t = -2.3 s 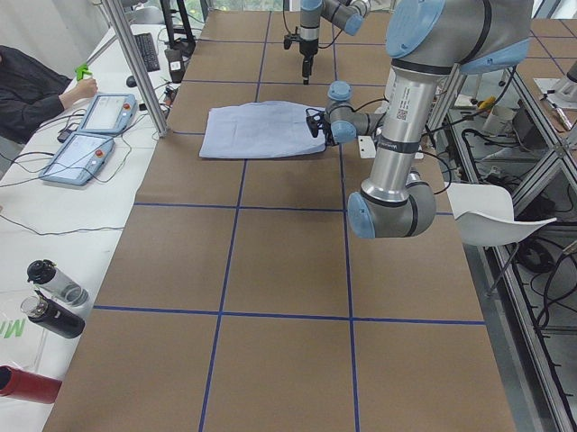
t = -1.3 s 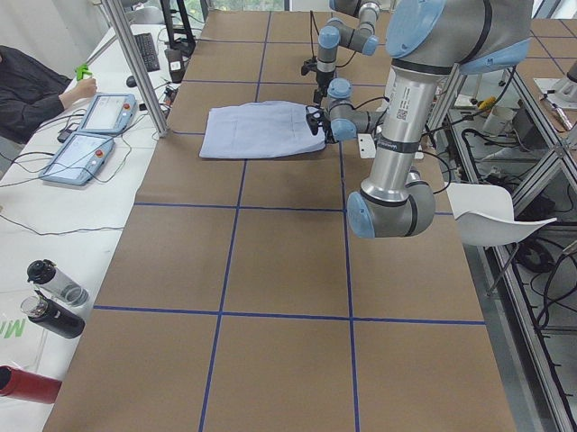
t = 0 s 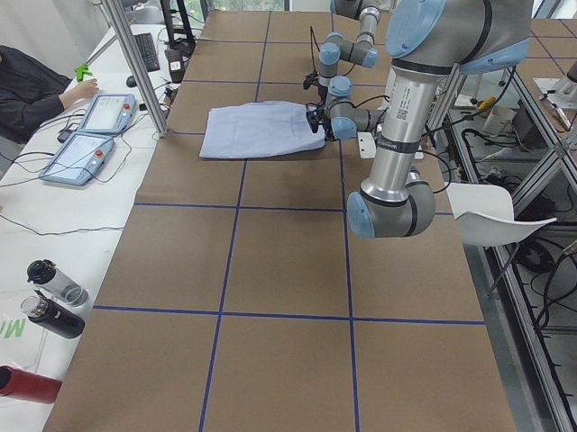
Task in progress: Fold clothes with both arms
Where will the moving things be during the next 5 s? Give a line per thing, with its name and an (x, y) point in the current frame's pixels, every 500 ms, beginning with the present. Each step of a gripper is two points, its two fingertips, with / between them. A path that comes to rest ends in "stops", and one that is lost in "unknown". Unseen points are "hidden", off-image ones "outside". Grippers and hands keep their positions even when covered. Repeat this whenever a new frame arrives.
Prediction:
light blue shirt: (262, 130) (262, 130) (263, 130) (263, 130) (263, 129) (263, 129) (271, 129) (284, 129) (298, 130) stops
robot's left gripper: (327, 140)/(327, 140) (327, 140)/(327, 140) (327, 139)/(327, 139) (327, 140)/(327, 139) (327, 139)/(327, 139) (326, 138)/(326, 138) (329, 131)/(329, 131) (340, 125)/(339, 125) (359, 112)/(359, 111) (360, 105)/(360, 105) (342, 105)/(342, 105)
robot's right gripper: (322, 120)/(329, 109) (322, 121)/(329, 110) (323, 121)/(329, 112) (323, 120)/(327, 114) (324, 118)/(325, 116) (323, 115)/(324, 115) (328, 108)/(328, 108) (339, 98)/(339, 98) (353, 89)/(353, 89) (346, 81)/(346, 81) (325, 80)/(325, 80)

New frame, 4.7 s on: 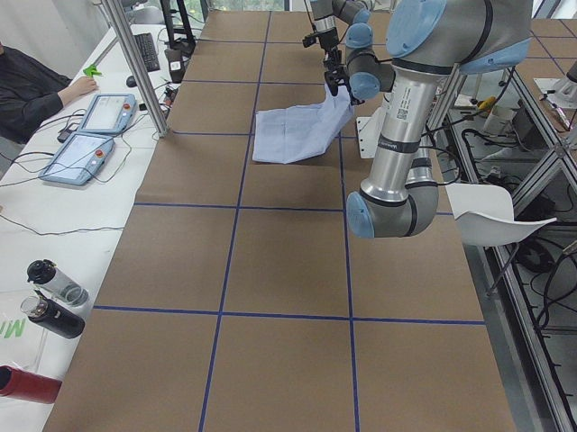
light blue shirt: (300, 130) (295, 131) (290, 133) (288, 135) (285, 136) (283, 135) stops
robot's left gripper: (353, 104)/(353, 104) (334, 107)/(334, 106) (311, 112)/(311, 112) (290, 122)/(290, 121) (277, 127)/(277, 127) (273, 132)/(272, 131) (272, 134)/(271, 132) (269, 138)/(265, 123) (258, 144)/(253, 125) (246, 159)/(246, 139) (235, 194)/(242, 173)
robot's right gripper: (338, 80)/(338, 79) (316, 82)/(317, 81) (301, 86)/(301, 86) (289, 94)/(290, 93) (276, 100)/(276, 99) (266, 107)/(267, 106) (265, 108)/(266, 107) (260, 109)/(269, 102) (256, 102)/(264, 95) (250, 73)/(254, 66) (262, 42)/(260, 33)

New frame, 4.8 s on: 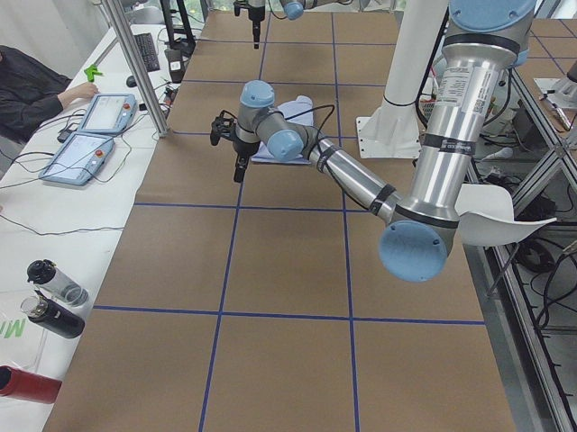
robot's left gripper: (237, 182)/(243, 160) (230, 233)/(241, 208) (229, 266)/(239, 236) (238, 298)/(245, 266) (257, 315)/(261, 284) (276, 300)/(281, 270) (277, 312)/(285, 281) (273, 311)/(281, 279) (269, 312)/(278, 280) stops
robot's right gripper: (257, 50)/(257, 41) (275, 22)/(272, 14) (287, 9)/(285, 2) (293, 8)/outside (293, 7)/outside (293, 8)/outside (293, 9)/(293, 1) (292, 10)/(292, 2) (288, 10)/(290, 3) (292, 11)/(295, 5) (296, 10)/(299, 3)

